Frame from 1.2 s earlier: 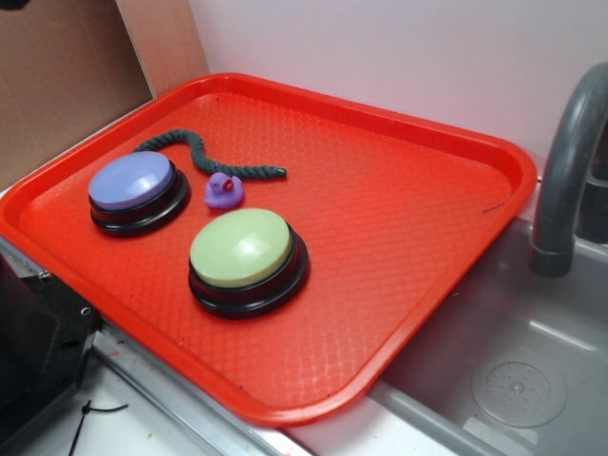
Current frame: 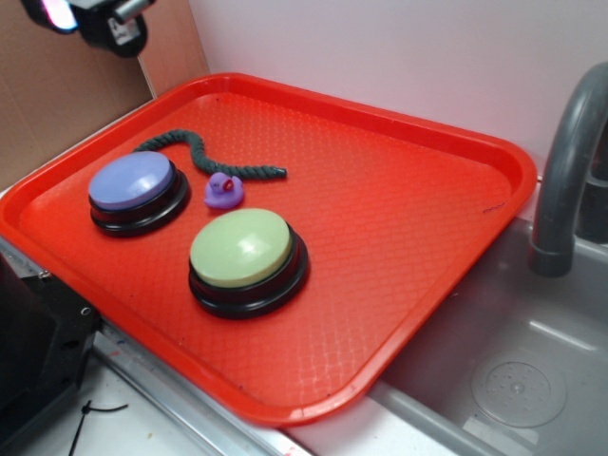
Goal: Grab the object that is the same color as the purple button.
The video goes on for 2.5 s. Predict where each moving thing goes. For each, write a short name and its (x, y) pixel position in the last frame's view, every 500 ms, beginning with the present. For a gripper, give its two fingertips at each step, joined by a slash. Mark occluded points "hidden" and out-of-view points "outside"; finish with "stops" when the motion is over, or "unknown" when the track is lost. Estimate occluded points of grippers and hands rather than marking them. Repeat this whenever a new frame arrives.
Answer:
robot's right gripper: (84, 32)/(137, 49) (153, 62)/(205, 87) (196, 112)/(243, 142) (211, 147)/(254, 179) (210, 167)/(251, 201) (217, 183)/(252, 211)

